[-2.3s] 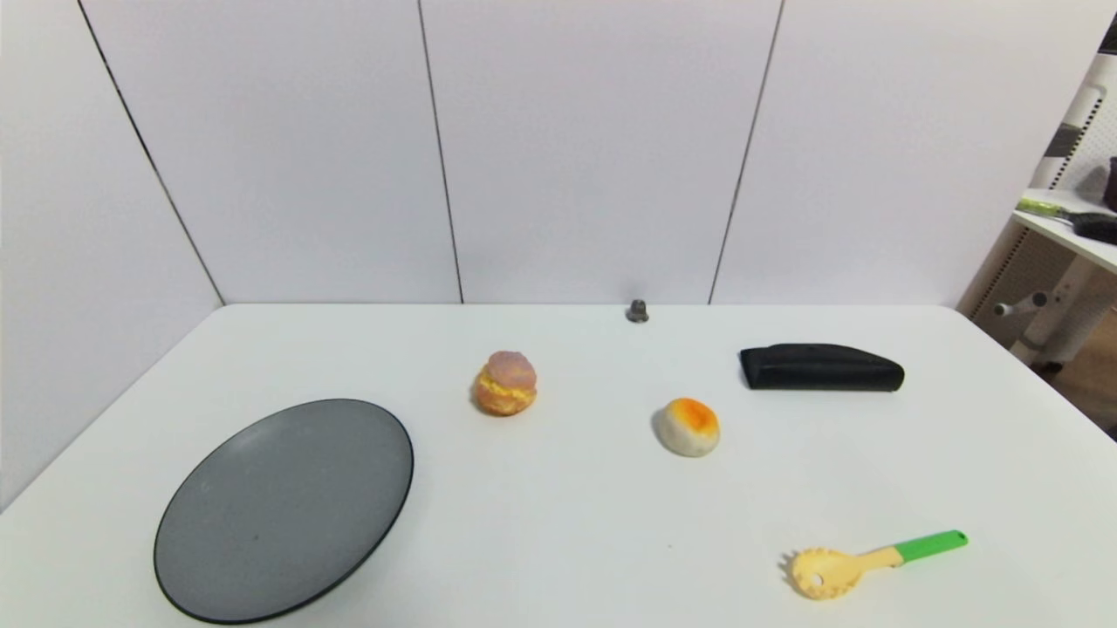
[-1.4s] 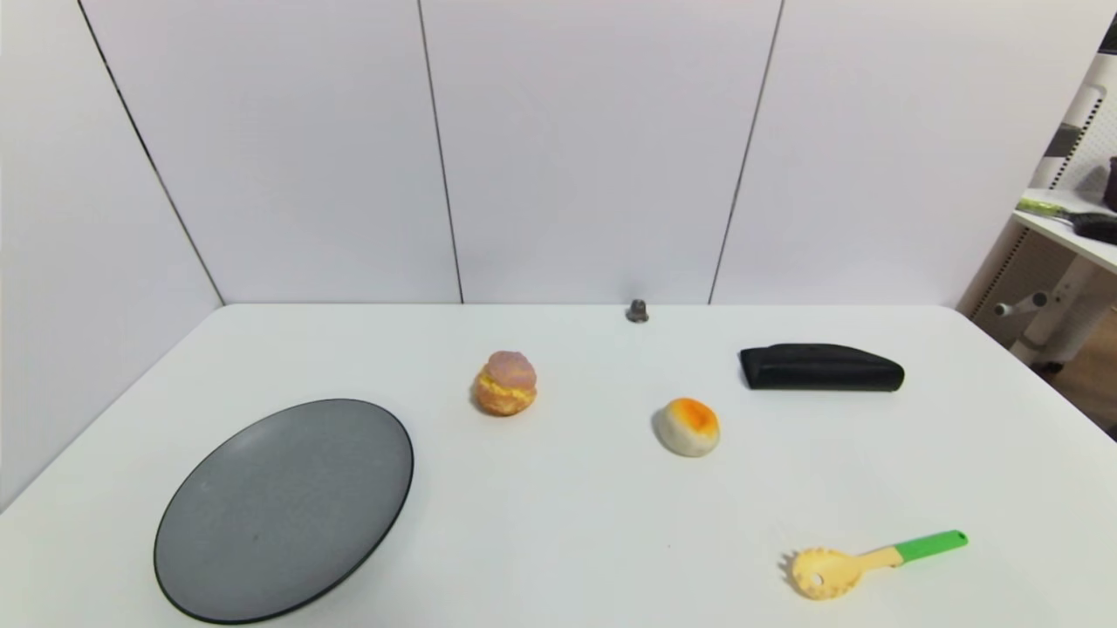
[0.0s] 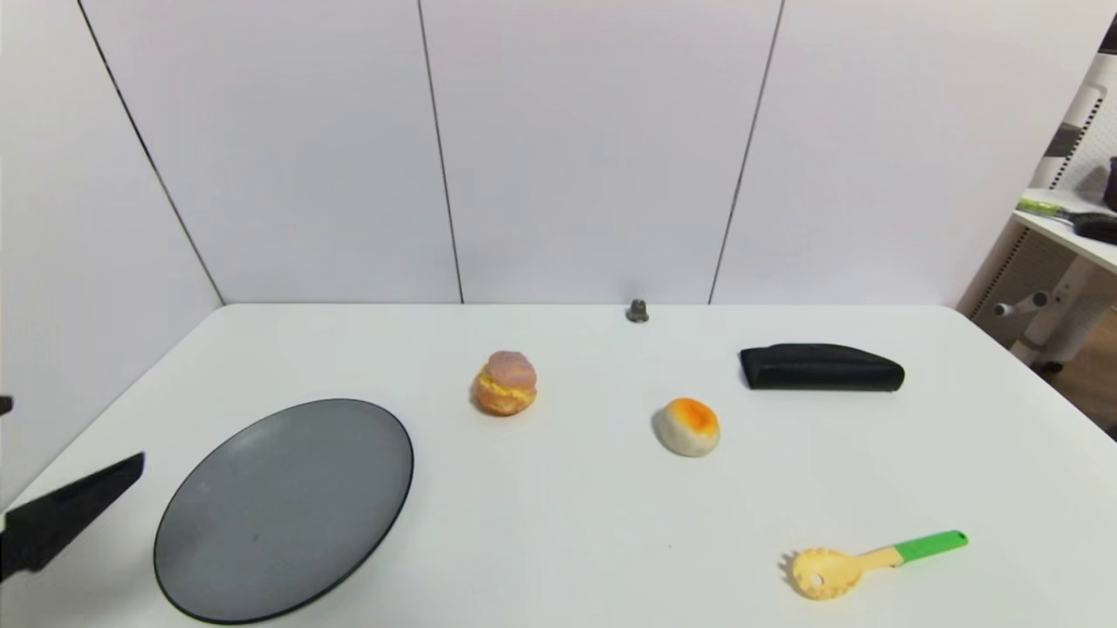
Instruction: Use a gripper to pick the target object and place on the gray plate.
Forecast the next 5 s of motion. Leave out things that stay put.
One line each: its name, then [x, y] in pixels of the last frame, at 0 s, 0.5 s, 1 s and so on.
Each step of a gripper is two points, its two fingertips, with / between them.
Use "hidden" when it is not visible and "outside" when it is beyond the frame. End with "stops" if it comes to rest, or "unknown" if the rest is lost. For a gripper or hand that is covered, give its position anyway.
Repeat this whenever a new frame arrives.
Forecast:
pink-topped cream puff: [506, 384] [506, 384] [506, 384] [506, 384] [506, 384] [502, 383] [484, 379] [446, 384] [331, 428] [283, 478] [261, 508]
robot's left gripper: outside/[112, 442] [299, 283]/[356, 345] [469, 310]/[500, 369] [495, 331]/[528, 379] [495, 346]/[529, 389] [499, 352]/[525, 385] [501, 353]/[518, 375] [452, 340]/[470, 362] [326, 378]/[349, 404] [242, 466]/[271, 493] [251, 464]/[279, 491]

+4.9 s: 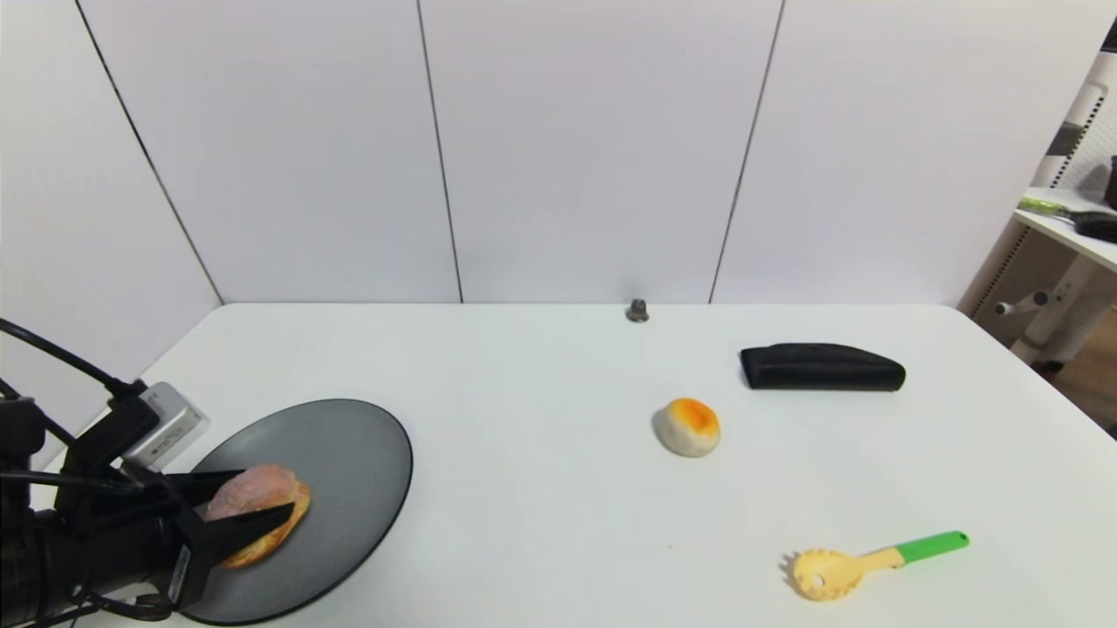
pink-topped cream puff: [255, 515] [277, 492] [294, 497] [299, 484] [307, 490] stops
robot's left gripper: [246, 470]/[274, 497] [269, 451]/[296, 477] [294, 459]/[317, 487] [295, 443]/[319, 472] [286, 437]/[326, 485] [267, 398]/[318, 456] [38, 430]/[141, 509] outside outside outside outside

